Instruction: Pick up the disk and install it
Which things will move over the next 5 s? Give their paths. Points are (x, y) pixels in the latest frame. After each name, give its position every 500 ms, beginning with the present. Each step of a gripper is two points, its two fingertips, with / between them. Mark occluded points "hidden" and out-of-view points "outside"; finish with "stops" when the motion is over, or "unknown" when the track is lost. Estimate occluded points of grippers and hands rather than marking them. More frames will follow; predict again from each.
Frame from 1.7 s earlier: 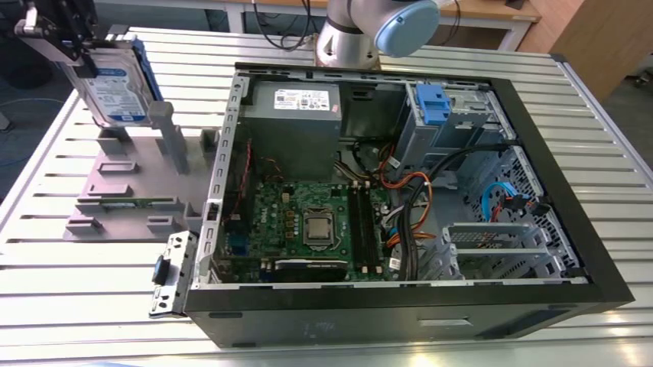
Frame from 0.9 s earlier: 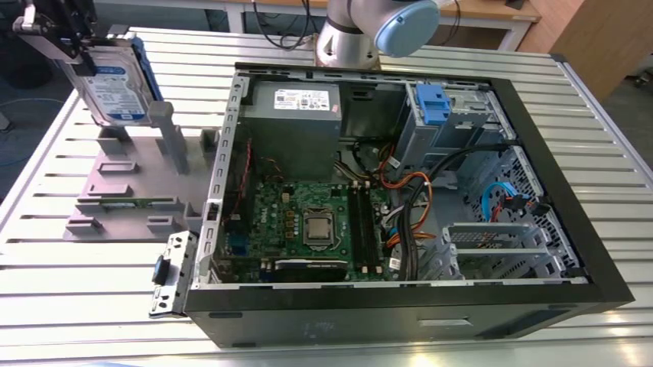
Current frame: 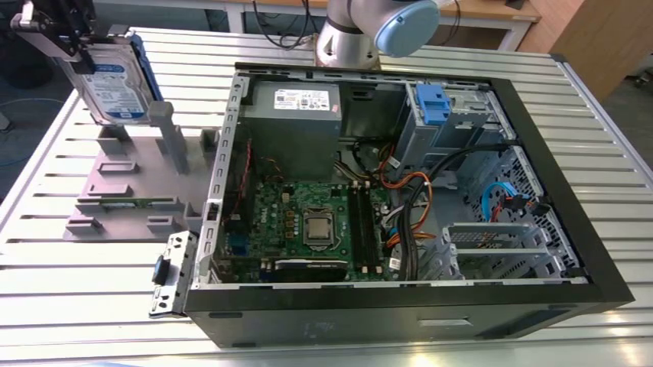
hard disk in blue caddy: (114, 82) (114, 80) (113, 79) (112, 77) (112, 77) (111, 76) (110, 74) (110, 73) stops
gripper: (93, 59)/(87, 71) (93, 57)/(86, 70) (92, 56)/(85, 69) (91, 55)/(85, 68) (91, 54)/(84, 66) (90, 52)/(83, 65) (89, 51)/(82, 64) (89, 49)/(81, 62) (88, 47)/(80, 60) stops

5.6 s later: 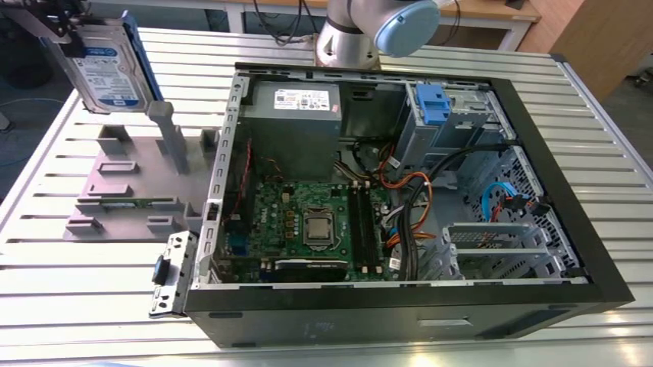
hard disk in blue caddy: (107, 67) (106, 66) (106, 64) (105, 62) (105, 61) (104, 60) (104, 59) stops
gripper: (85, 42)/(77, 55) (83, 40)/(76, 52) (83, 38)/(75, 51) (82, 36)/(74, 49) (81, 35)/(73, 47) (80, 33)/(72, 46) (79, 32)/(71, 44) (79, 30)/(71, 43) stops

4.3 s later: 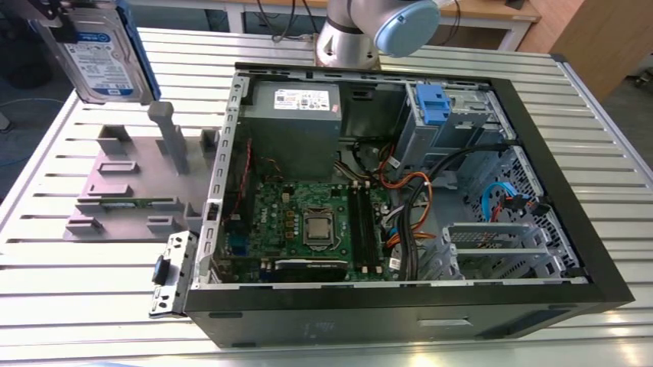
gripper: (77, 28)/(69, 40) (77, 27)/(69, 39) (76, 25)/(68, 38) (75, 24)/(67, 36) (74, 23)/(66, 35) (74, 22)/(66, 34) (73, 20)/(65, 33) (73, 19)/(64, 32) stops

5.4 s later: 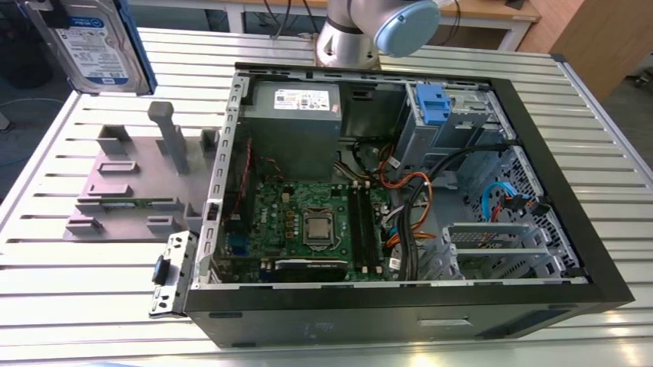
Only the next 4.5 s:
gripper: (70, 13)/(61, 26) (69, 12)/(60, 25) (68, 11)/(60, 23) (67, 9)/(59, 22) (66, 7)/(58, 20) (66, 6)/(57, 18) (65, 4)/(56, 17) (64, 3)/(55, 15) stops

